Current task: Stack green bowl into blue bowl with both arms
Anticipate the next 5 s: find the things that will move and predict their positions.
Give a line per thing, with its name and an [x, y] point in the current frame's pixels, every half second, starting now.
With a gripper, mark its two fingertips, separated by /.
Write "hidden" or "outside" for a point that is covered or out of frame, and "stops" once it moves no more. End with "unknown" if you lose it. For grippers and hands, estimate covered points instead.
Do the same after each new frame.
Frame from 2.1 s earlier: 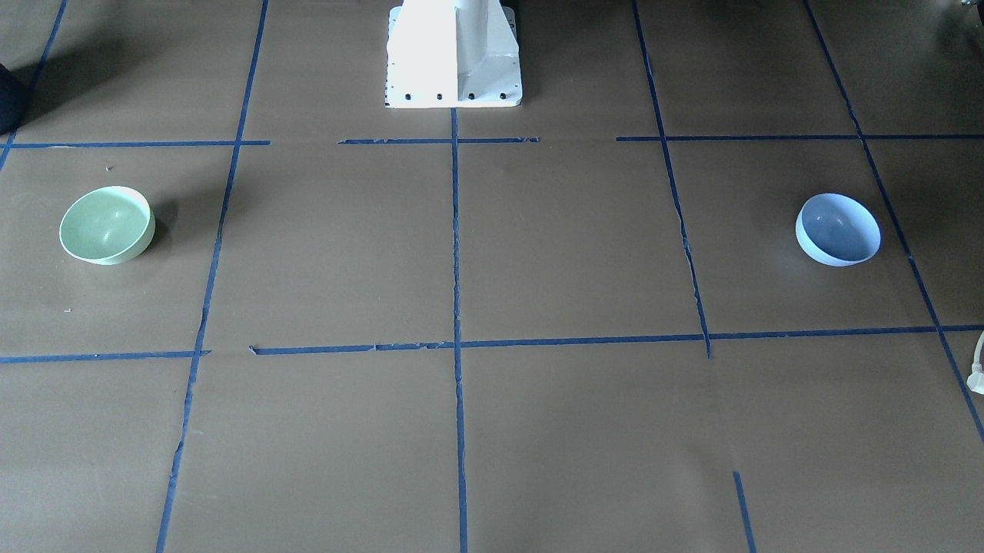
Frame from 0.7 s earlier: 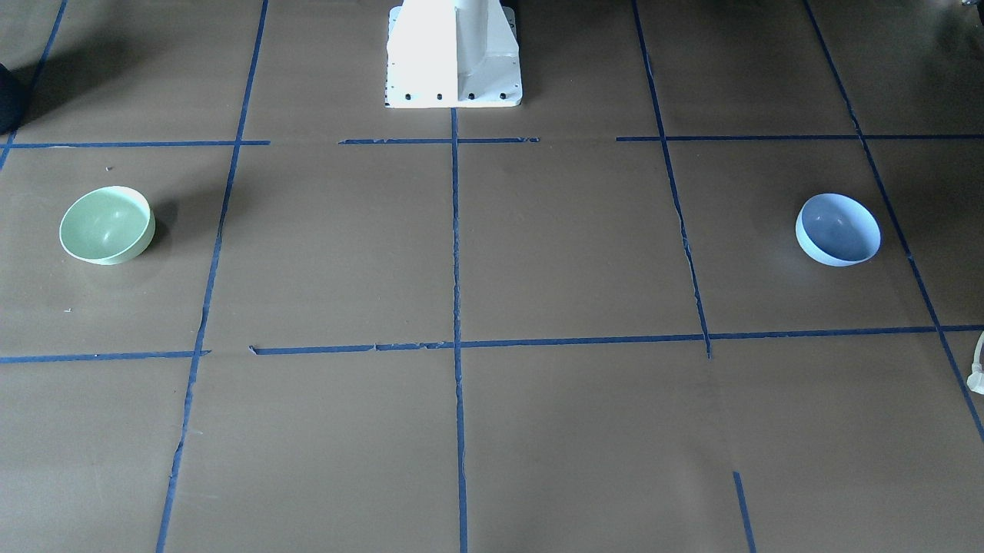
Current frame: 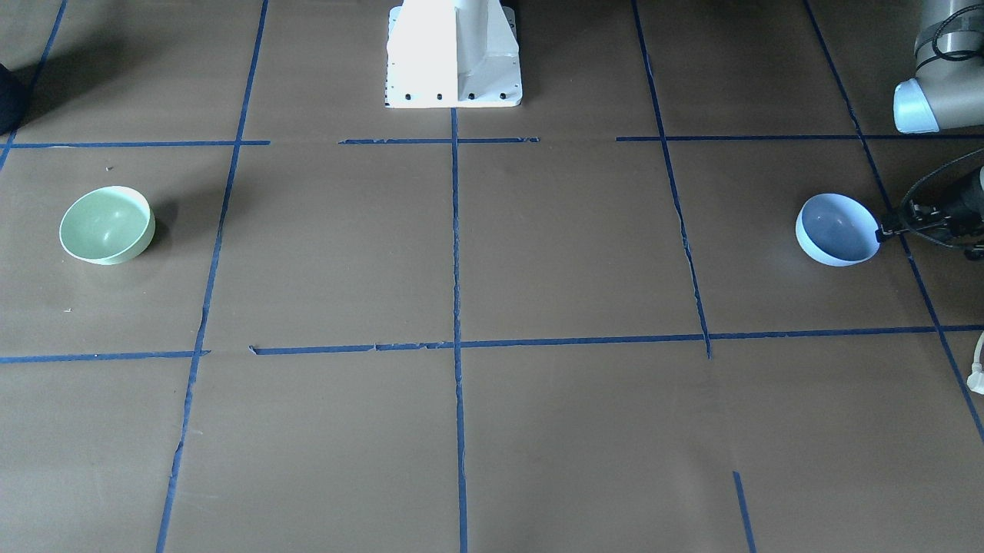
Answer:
blue bowl: [838, 230] [819, 237] [800, 244] [696, 240] [571, 234] [449, 227] stops
green bowl: [108, 226] [108, 226] [108, 226] [108, 226] [108, 226] [108, 226] [108, 226] [108, 226] [108, 226] [119, 220] [135, 212]
robot's left gripper: [927, 239]/[877, 237] [887, 245]/[845, 243] [836, 250]/[829, 250] [671, 255]/[668, 255] [501, 239]/[498, 240] [482, 235]/[479, 235] [484, 236]/[479, 236] [512, 239]/[471, 240] [530, 243]/[482, 244] [536, 248]/[487, 249] [553, 262]/[504, 263]
robot's right gripper: outside outside outside outside outside outside outside [2, 221]/outside [81, 225]/[33, 237] [109, 226]/[67, 236] [106, 228]/[100, 229]

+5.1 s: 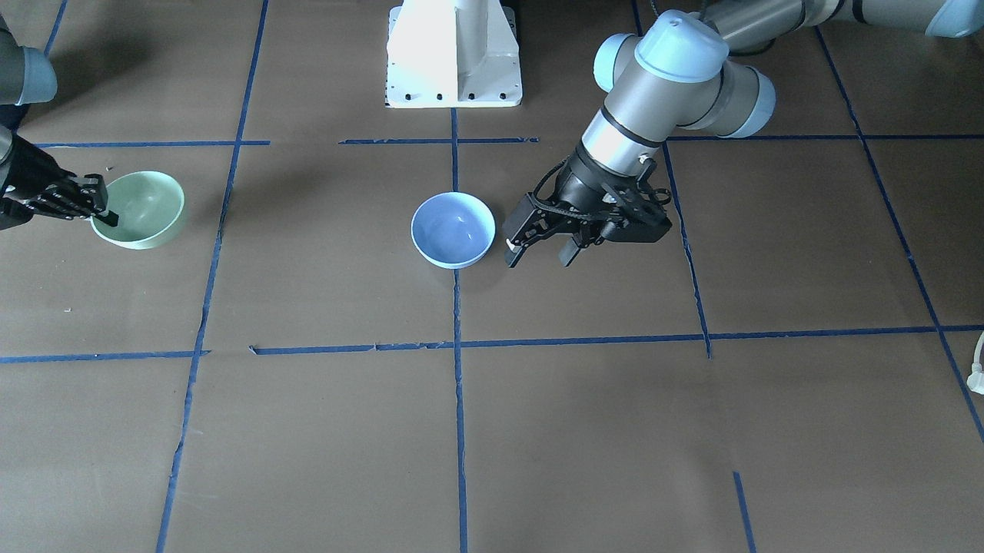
green bowl: [138, 210] [340, 170] [407, 181] [458, 198] [456, 210] [453, 223] stops
robot's left gripper: [562, 267]/[513, 268] [589, 278]/[540, 278] [594, 279]/[546, 279] [595, 278]/[547, 279] [592, 276]/[545, 276] [591, 276]/[544, 277] [598, 277]/[552, 279] [673, 270]/[628, 269] [893, 257]/[844, 245] outside outside
robot's right gripper: [120, 222]/[117, 223] [316, 181]/[314, 182] [419, 178]/[416, 179] [430, 198]/[428, 198] [430, 211]/[427, 211] [426, 220]/[406, 217] [392, 190]/[352, 186] [189, 210]/[145, 207] outside outside outside

